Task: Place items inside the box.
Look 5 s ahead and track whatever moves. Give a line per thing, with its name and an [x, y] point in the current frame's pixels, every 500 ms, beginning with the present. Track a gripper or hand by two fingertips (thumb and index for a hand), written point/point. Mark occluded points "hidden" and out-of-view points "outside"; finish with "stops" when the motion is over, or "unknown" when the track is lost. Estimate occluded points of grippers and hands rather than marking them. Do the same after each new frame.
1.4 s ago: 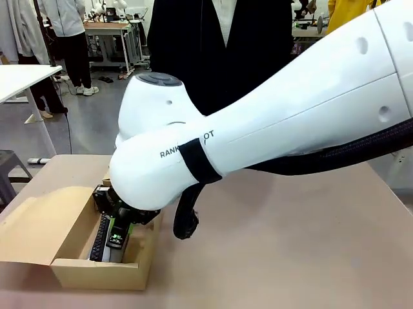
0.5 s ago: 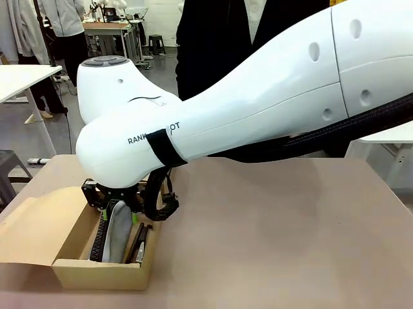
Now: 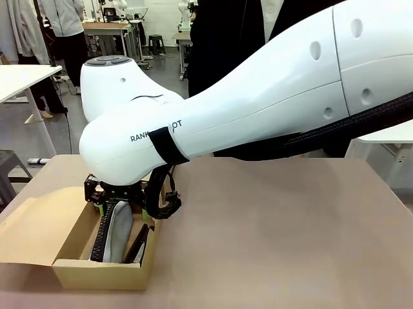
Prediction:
robot's left gripper: outside outside outside outside outside outside outside outside [9, 126]/[8, 130] [15, 151]/[15, 123] [14, 152]/[15, 124]
robot's right gripper: [143, 218]/[106, 213] [183, 213]/[145, 204] [256, 229]/[226, 201] [255, 232]/[226, 204] [316, 197]/[299, 161] [406, 238]/[397, 203] [403, 242]/[394, 206] stops

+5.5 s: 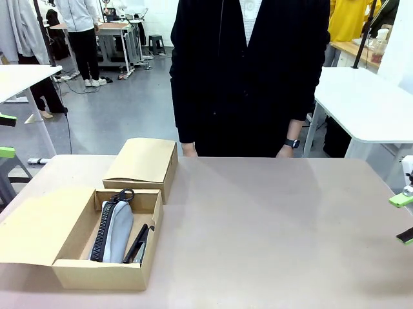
cardboard box with hinged lid: [84, 237] [84, 237] [84, 237] [84, 237] [85, 238] [85, 238] [84, 237] [84, 237] [83, 236] [80, 230] [81, 224]
hand on the right: [276, 164]/[279, 173] [286, 156]/[292, 165] [277, 163]/[281, 173] stops
robot's left gripper: [14, 153]/[14, 124] [19, 176]/[24, 148] [5, 204]/[14, 180] outside/[2, 196] [2, 231]/[16, 207] [8, 231]/[22, 209] outside/[6, 217] [3, 240]/[19, 217] [16, 235]/[34, 213] [16, 220]/[37, 196] [16, 205]/[40, 178]

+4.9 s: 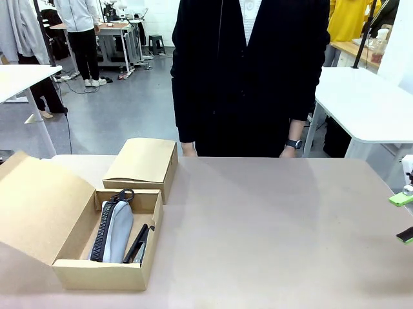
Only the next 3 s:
cardboard box with hinged lid: [79, 223] [90, 228] [102, 232] [111, 236] stops
hand on the left: [197, 163]/[192, 172] [198, 163]/[193, 172] [198, 163]/[193, 172] [199, 163]/[194, 172] [203, 162]/[198, 171] [206, 162]/[201, 171] [208, 162]/[203, 171]
hand on the right: [279, 164]/[282, 174] [279, 164]/[282, 174] [278, 164]/[282, 173] [279, 163]/[283, 173] [282, 163]/[286, 173] [285, 163]/[289, 172] [287, 162]/[290, 172]
robot's left gripper: [16, 207]/[39, 181] [32, 214]/[60, 182] [108, 216]/[122, 187] [124, 228]/[137, 200] [118, 224]/[131, 196] [52, 170]/[63, 158] [50, 177]/[56, 187]

